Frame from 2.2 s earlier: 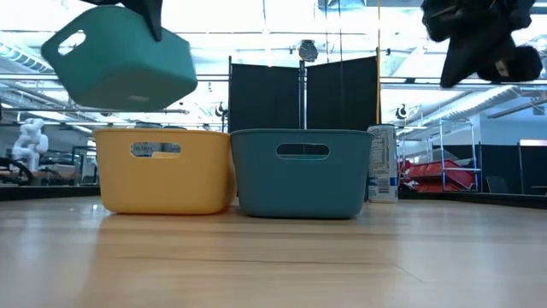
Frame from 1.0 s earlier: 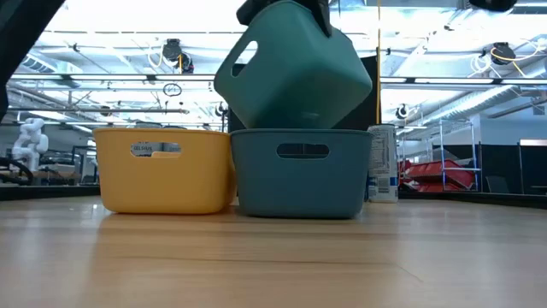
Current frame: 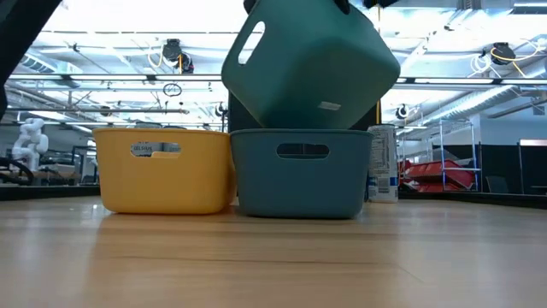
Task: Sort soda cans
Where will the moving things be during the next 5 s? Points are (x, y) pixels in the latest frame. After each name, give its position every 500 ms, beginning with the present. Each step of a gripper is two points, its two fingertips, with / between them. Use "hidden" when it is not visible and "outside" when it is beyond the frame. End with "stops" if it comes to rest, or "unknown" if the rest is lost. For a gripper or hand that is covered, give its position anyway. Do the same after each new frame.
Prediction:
green plastic basket: (309, 60) (307, 56) (294, 36) (337, 50) (399, 59) (451, 87) (469, 133) (472, 163) (469, 169) (467, 175) (467, 176)
robot's left gripper: (346, 10)/(346, 10) (338, 5)/(339, 4) outside outside outside (197, 22)/(207, 17) (158, 64)/(168, 57) (148, 85)/(157, 78) (155, 83)/(165, 76) (155, 83)/(165, 76) (170, 72)/(173, 64)
robot's right gripper: (376, 9)/(363, 9) (368, 22)/(358, 22) (373, 23)/(373, 23) (397, 28)/(397, 28) (454, 34)/(454, 34) (516, 45)/(516, 45) (545, 102)/(545, 102) (535, 109)/(535, 109) (526, 127)/(516, 127) (504, 72)/(490, 73) (520, 65)/(538, 66)

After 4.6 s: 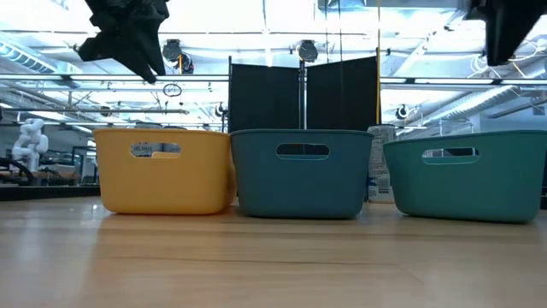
green plastic basket: (467, 176) (467, 176) (468, 176) (472, 177) (476, 177) (473, 177) (458, 177) (443, 176) (438, 176) stops
robot's left gripper: (156, 82)/(165, 75) (170, 72)/(173, 64) (168, 70)/(168, 62) (165, 72)/(165, 64) (167, 70)/(167, 62) (165, 71)/(168, 63) (165, 71)/(168, 63) (160, 75)/(162, 67) (161, 75)/(163, 66) (163, 74)/(163, 66) (167, 82)/(172, 70)
robot's right gripper: (498, 63)/(493, 65) (527, 77)/outside (520, 126)/outside (535, 162)/outside (504, 163)/(504, 163) (463, 166)/(463, 166) (454, 166)/(454, 166) (441, 158)/(450, 159) (459, 95)/(474, 97) (515, 43)/(526, 52) (490, 22)/(501, 35)

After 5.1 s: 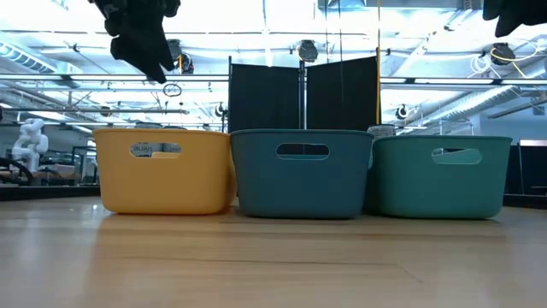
robot's left gripper: (167, 83)/(174, 69) (175, 79)/(190, 57) (199, 70)/(217, 44) (203, 78)/(216, 60) (203, 91)/(201, 85) (206, 115)/(195, 112) (205, 125)/(194, 121) (196, 133)/(185, 130) (195, 136)/(185, 133) (196, 134)/(187, 134) (205, 128)/(193, 134)
robot's right gripper: (490, 22)/(500, 35) (424, 44)/(431, 52) (411, 40)/(412, 46) (422, 27)/(417, 41) (410, 31)/(407, 45) (388, 40)/(387, 54) (381, 55)/(380, 68) stops

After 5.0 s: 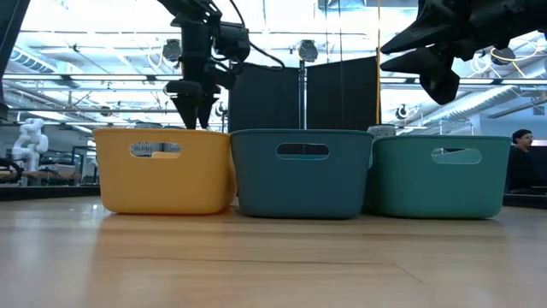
silver and blue soda can: (175, 163) (175, 163) (175, 163) (175, 163) (176, 163) (181, 157) (199, 124) (210, 92) (199, 86) (176, 135) (178, 155)
robot's left gripper: (205, 128)/(193, 134) (210, 130)/(199, 133) (205, 135)/(192, 136) (198, 150)/(184, 152) (195, 153)/(182, 154) (190, 148)/(179, 150) (204, 110)/(201, 108) (211, 78)/(210, 65) (195, 77)/(194, 62) (182, 121)/(180, 114) (182, 140)/(182, 136)
robot's right gripper: (380, 53)/(380, 66) (380, 52)/(380, 66) (380, 52)/(380, 66) (380, 50)/(379, 64) (379, 50)/(379, 64) (379, 47)/(379, 61) (378, 44)/(378, 59) (383, 39)/(381, 55) (384, 40)/(382, 55) (388, 35)/(385, 52) (388, 34)/(385, 51)

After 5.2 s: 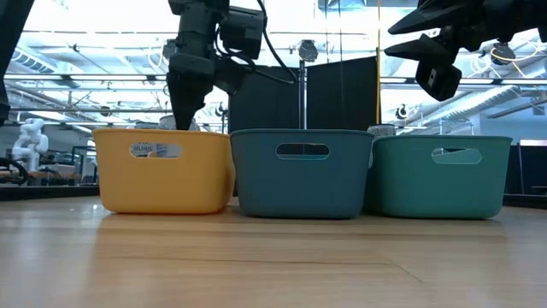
robot's left gripper: (183, 140)/(183, 136) (177, 139)/(175, 135) (176, 123)/(174, 115) (192, 102)/(190, 94) (209, 94)/(189, 84) (225, 60)/(205, 38) (189, 42)/(177, 21) (177, 52)/(164, 30) (178, 53)/(166, 31) (175, 61)/(172, 37) (163, 51)/(169, 30)
robot's right gripper: (387, 34)/(385, 51) (387, 34)/(385, 51) (387, 35)/(384, 52) (387, 34)/(384, 51) (373, 50)/(375, 63) (364, 33)/(365, 47) (350, 36)/(353, 46) (339, 56)/(346, 63) (328, 77)/(335, 82) (352, 86)/(359, 90) (390, 104)/(397, 112)

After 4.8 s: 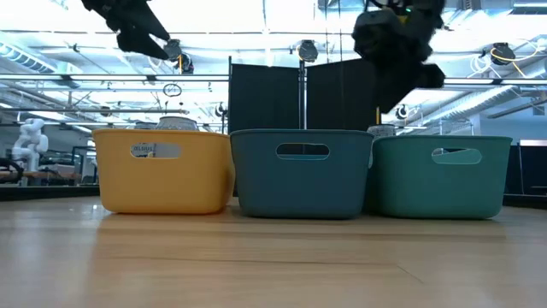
robot's left gripper: (169, 58)/(170, 38) (164, 61)/(178, 38) (125, 28)/outside outside outside outside outside outside outside outside outside
robot's right gripper: (374, 107)/(381, 113) (419, 72)/(424, 83) (463, 77)/(466, 86) (466, 78)/(468, 87) (436, 63)/(441, 74) (421, 66)/(427, 79) (435, 83)/(441, 95) (430, 82)/(436, 94) stops

